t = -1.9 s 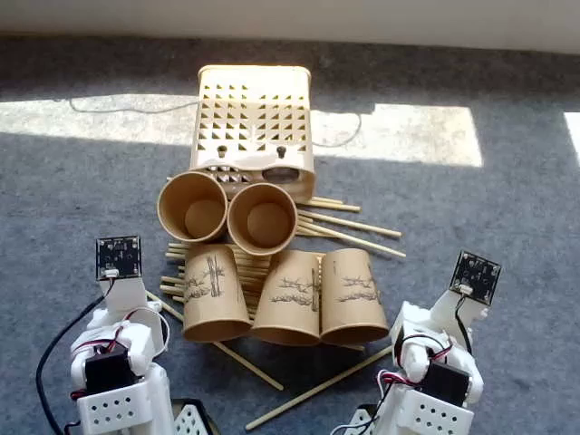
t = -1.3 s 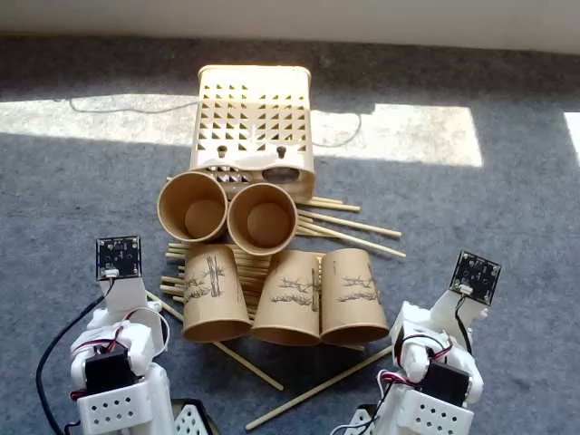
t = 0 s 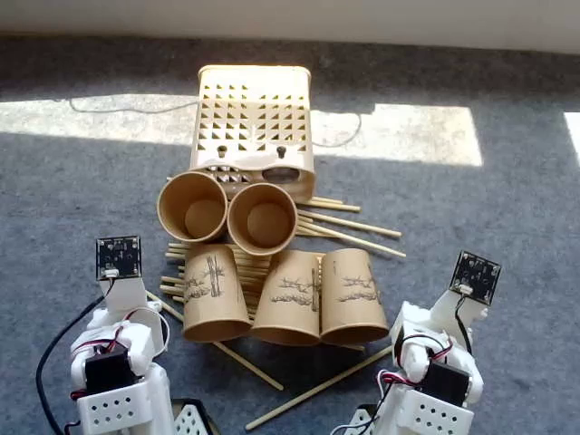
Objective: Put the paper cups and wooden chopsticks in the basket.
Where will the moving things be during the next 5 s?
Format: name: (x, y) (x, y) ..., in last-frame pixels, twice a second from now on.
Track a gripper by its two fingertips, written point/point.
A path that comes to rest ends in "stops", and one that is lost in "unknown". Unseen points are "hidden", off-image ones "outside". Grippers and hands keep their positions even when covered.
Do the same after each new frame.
beige plastic basket: (254, 134) (254, 134) (254, 134) (254, 134) (254, 134) (254, 134) (254, 134) (254, 134) (254, 134) (253, 135) (265, 143)
brown paper cup: (194, 208) (194, 208) (194, 208) (194, 208) (194, 208) (194, 208) (194, 208) (191, 210) (191, 210) (187, 215) (167, 240)
brown paper cup: (263, 219) (263, 219) (263, 219) (263, 219) (263, 219) (263, 219) (263, 219) (259, 218) (259, 218) (257, 222) (249, 239)
brown paper cup: (215, 294) (215, 294) (215, 294) (215, 294) (215, 294) (215, 294) (215, 294) (215, 294) (215, 294) (212, 296) (201, 311)
brown paper cup: (289, 299) (289, 299) (289, 299) (289, 299) (289, 299) (289, 299) (289, 299) (289, 299) (289, 299) (289, 301) (291, 312)
right gripper: (435, 308)/(444, 311) (434, 295)/(443, 298) (432, 282)/(441, 285) (450, 259)/(460, 261) (424, 237)/(438, 237) (368, 217)/(389, 212) (313, 198)/(340, 187) (299, 194)/(332, 180) (300, 181)/(330, 169) (308, 174)/(320, 170) (326, 165)/(337, 162)

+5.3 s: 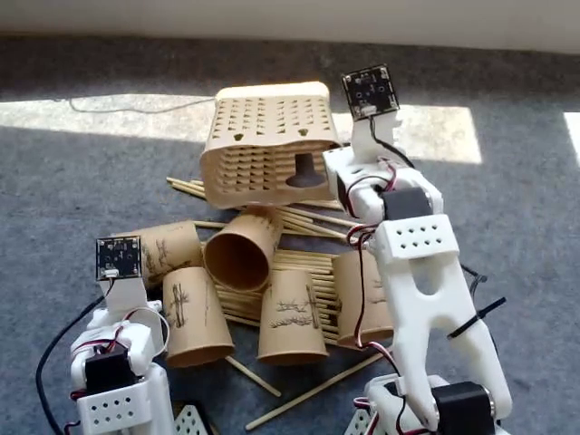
beige plastic basket: (271, 147) (277, 164) (288, 176) (299, 166) (299, 154) (299, 155) (303, 154) (313, 146) (323, 143) (334, 143) (345, 139)
right gripper: (336, 160)/(346, 159) (344, 169)/(354, 168) (357, 178)/(367, 178) (367, 168)/(377, 168) (367, 154)/(377, 154) (369, 151)/(379, 151) (375, 143)/(385, 144) (385, 135)/(395, 137) (393, 130)/(403, 133) (401, 135)/(411, 138) (407, 134)/(422, 138)

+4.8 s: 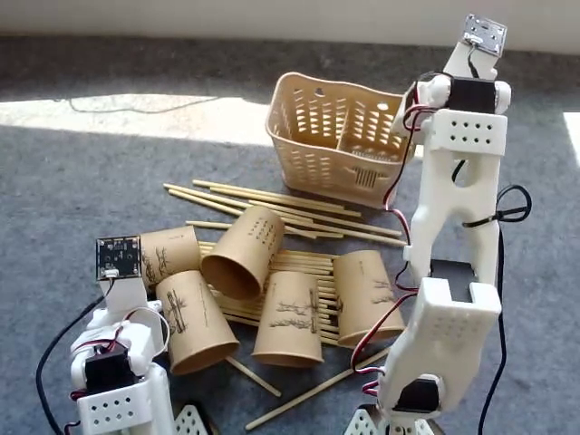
beige plastic basket: (342, 141) (353, 135) stops
brown paper cup: (365, 299) (365, 299) (365, 299) (365, 299) (365, 299) (364, 299) (359, 293) (353, 283) (346, 276) (341, 264) (345, 235)
right gripper: (409, 138)/(419, 140) (403, 127)/(429, 132) (411, 134)/(443, 136) (398, 212)/(428, 203) (381, 298)/(408, 278) (377, 326)/(401, 306) (378, 313)/(393, 300) (375, 294)/(384, 288) (369, 281)/(377, 275) (367, 264)/(375, 260) (378, 235)/(386, 231)

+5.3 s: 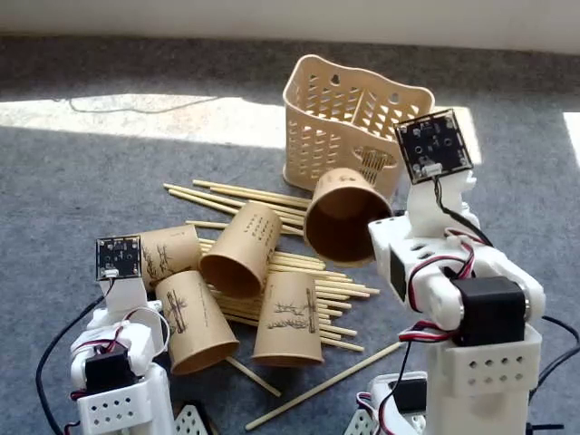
brown paper cup: (347, 217) (361, 159) (377, 124) (397, 125) (394, 123) (390, 122) stops
right gripper: (384, 217)/(393, 214) (403, 159)/(413, 156) (419, 124)/(430, 122) (432, 125)/(441, 124) (427, 124)/(436, 123) (423, 122)/(432, 122) (415, 133)/(425, 132) (397, 188)/(409, 188) (382, 224)/(393, 223) (370, 233)/(380, 231) (370, 228)/(379, 227)

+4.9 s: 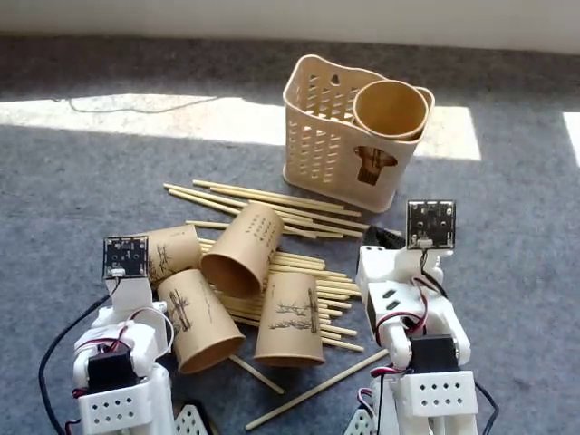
brown paper cup: (243, 251) (243, 251) (243, 251) (243, 251) (243, 251) (244, 251) (248, 250) (263, 230) (280, 186) (315, 157) (356, 127)
brown paper cup: (199, 322) (189, 332) (188, 335) (189, 336) (187, 342) (185, 346) stops
brown paper cup: (290, 320) (290, 320) (290, 320) (290, 320) (290, 320) (290, 320) (295, 323) (314, 338) (325, 350) stops
left gripper: (133, 290)/(142, 290) (120, 267)/(129, 267) (130, 255)/(139, 258) (142, 257)/(154, 265) (169, 250)/(192, 273) (192, 244)/(218, 272) (208, 242)/(227, 263) (231, 223)/(239, 230) (244, 178)/(252, 185) (271, 154)/(279, 161) (312, 126)/(321, 131)
right gripper: (370, 228)/(379, 227) (370, 228)/(379, 227) (370, 228)/(379, 227) (370, 228)/(379, 227) (370, 228)/(379, 227) (372, 228)/(381, 227) (375, 227)/(384, 227) (383, 227)/(392, 226) (399, 225)/(408, 224) (402, 216)/(411, 216) (413, 216)/(422, 216)

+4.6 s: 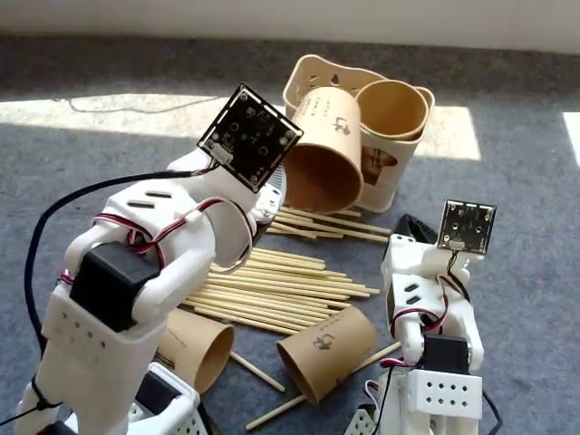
brown paper cup: (324, 151) (364, 121) (381, 122) (398, 123) (400, 99) (390, 111) stops
left gripper: (279, 150)/(287, 156) (321, 120)/(329, 125) (341, 120)/(349, 125) (360, 120)/(369, 125) (362, 89)/(373, 94) (340, 91)/(370, 103) (216, 118)/(249, 129) (185, 178)/(214, 191) (154, 237)/(179, 254) (174, 278)/(194, 299) (194, 318)/(209, 344)
right gripper: (402, 216)/(411, 216) (416, 217)/(425, 217) stops

